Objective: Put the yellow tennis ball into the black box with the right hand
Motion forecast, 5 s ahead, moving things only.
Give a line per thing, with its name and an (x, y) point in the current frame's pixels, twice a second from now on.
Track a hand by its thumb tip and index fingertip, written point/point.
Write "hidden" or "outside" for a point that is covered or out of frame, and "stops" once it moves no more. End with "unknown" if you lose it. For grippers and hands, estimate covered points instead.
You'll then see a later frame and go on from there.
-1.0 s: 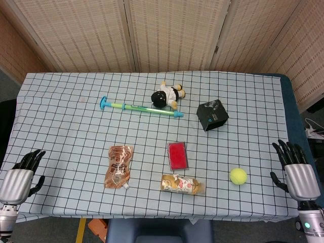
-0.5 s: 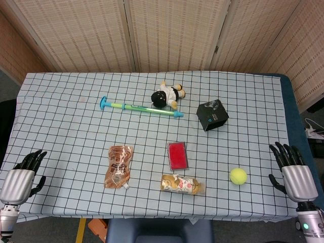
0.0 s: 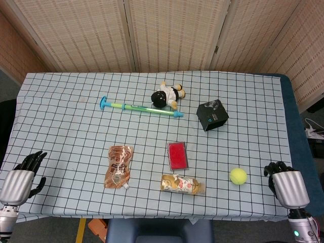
yellow tennis ball: (238, 176) (238, 176) (238, 176) (238, 173) (235, 166) (231, 159) (229, 150) (227, 147) (224, 144) (222, 140) (221, 135)
left robot hand: (45, 178)/(47, 153) (46, 179)/(49, 154) (46, 179)/(49, 154) (47, 180)/(50, 155) (48, 180)/(51, 155) (48, 180)/(52, 155) (49, 181)/(53, 156) stops
right robot hand: (269, 181)/(265, 174) (255, 194)/(253, 188) (249, 195)/(246, 189) (243, 191)/(240, 185) (237, 185)/(234, 178) (233, 177)/(229, 171) (231, 168)/(228, 162) (227, 163)/(224, 157) (224, 160)/(221, 154) (222, 156)/(219, 151) (221, 150)/(218, 145)

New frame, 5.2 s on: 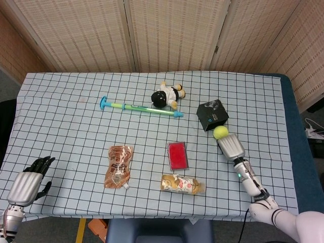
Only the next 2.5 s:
yellow tennis ball: (221, 133) (220, 130) (214, 127) hidden hidden hidden
right robot hand: (220, 147)/(218, 142) (220, 145)/(217, 139) (218, 150)/(212, 136) (215, 152)/(208, 128) (218, 151)/(213, 132) (243, 157)/(242, 133)

